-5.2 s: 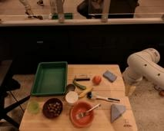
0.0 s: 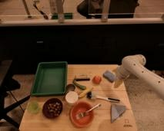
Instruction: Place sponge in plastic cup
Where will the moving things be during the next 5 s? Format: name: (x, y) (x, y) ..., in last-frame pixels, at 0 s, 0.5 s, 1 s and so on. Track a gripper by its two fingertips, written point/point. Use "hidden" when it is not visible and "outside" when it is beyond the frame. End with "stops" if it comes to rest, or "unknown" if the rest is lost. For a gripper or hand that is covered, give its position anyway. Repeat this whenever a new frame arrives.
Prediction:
robot's right gripper: (115, 87)/(112, 72) (114, 87)/(112, 72) (114, 86)/(110, 72) (113, 87)/(109, 73) (113, 87)/(109, 74) (113, 87)/(109, 74) (113, 86)/(111, 72) (111, 84)/(112, 71) (110, 84)/(113, 72) (110, 83)/(114, 72) (109, 82)/(112, 75)

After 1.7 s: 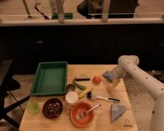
blue sponge: (110, 76) (110, 76) (110, 76) (110, 76) (110, 76) (109, 76) (109, 77) (107, 77) (104, 77) (102, 77) (99, 77)
robot's right gripper: (113, 87)/(109, 73) (113, 88)/(108, 74) (113, 87)/(111, 73) (112, 84)/(111, 71) (111, 83)/(112, 71) (110, 84)/(113, 72) (110, 83)/(114, 73) (109, 82)/(111, 76) (110, 77)/(111, 76) (109, 77)/(110, 76) (108, 76)/(108, 76)

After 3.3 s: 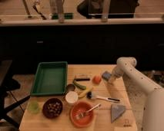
blue sponge: (108, 77) (106, 77) (103, 77) (100, 77) (97, 77) (94, 77) (91, 77) (89, 78) (86, 78) (83, 78) (80, 78)
robot's right gripper: (109, 82)/(112, 75) (110, 79)/(111, 77) (110, 77)/(110, 77) (109, 76)/(109, 76) (107, 76)/(107, 75) (104, 77)/(105, 76) (101, 77)/(102, 76) (98, 78)/(98, 77) (92, 78)/(92, 77) (87, 78)/(87, 77) (84, 79)/(84, 78)

